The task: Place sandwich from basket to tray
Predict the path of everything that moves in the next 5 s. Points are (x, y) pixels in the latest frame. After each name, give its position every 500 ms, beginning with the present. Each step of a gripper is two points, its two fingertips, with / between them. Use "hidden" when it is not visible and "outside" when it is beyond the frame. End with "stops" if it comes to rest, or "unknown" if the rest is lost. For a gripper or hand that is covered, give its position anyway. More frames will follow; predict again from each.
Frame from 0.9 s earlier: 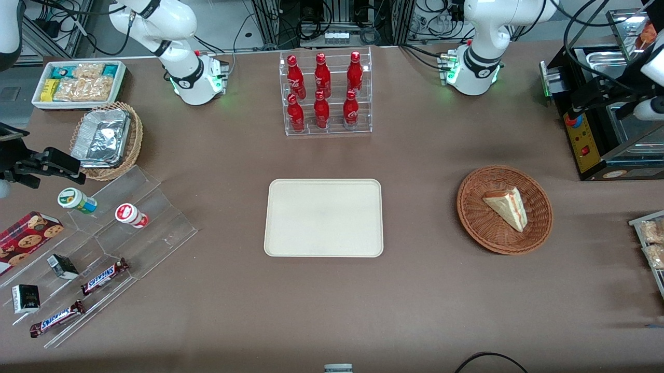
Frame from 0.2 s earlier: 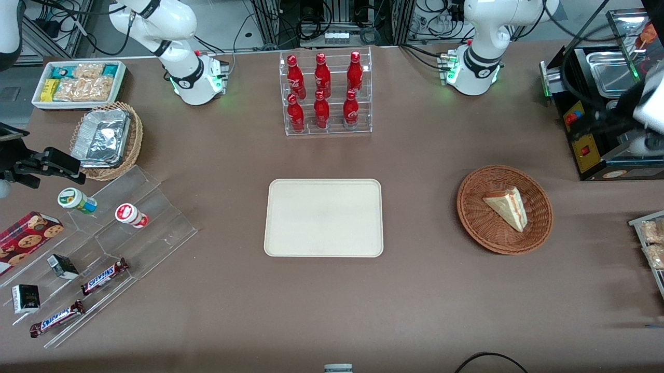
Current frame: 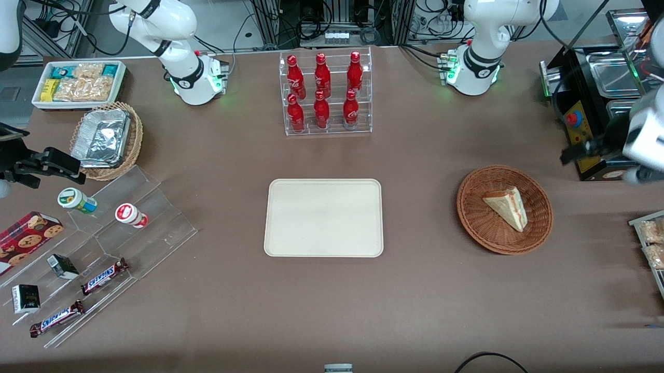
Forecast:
triangular sandwich: (507, 207) (507, 207) (507, 207) (507, 207) (507, 208) (510, 210) (485, 204) (440, 201) (383, 212) (360, 218) (357, 218)
gripper: (564, 159)/(602, 149) (552, 208)/(578, 185) (525, 222)/(539, 199) (511, 214)/(524, 192) (505, 209)/(518, 188) (508, 206)/(513, 196) (497, 198)/(502, 192) (432, 185)/(437, 182) (376, 197)/(381, 196) (358, 204)/(363, 203) (355, 208)/(359, 207)

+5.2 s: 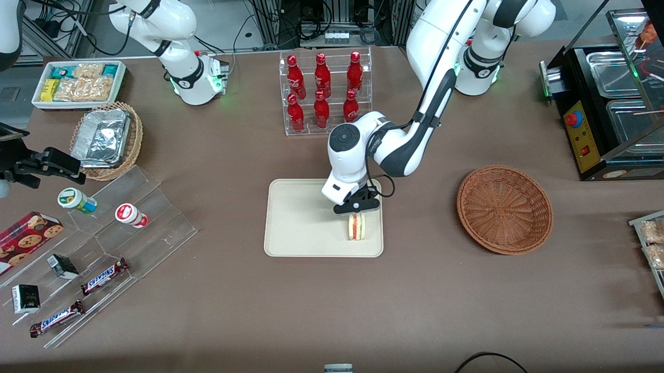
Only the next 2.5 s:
gripper: (354, 208)/(359, 207) (344, 211)/(367, 206) (364, 182)/(397, 171) (442, 161)/(480, 150) (525, 139)/(567, 132) (548, 125)/(589, 121)

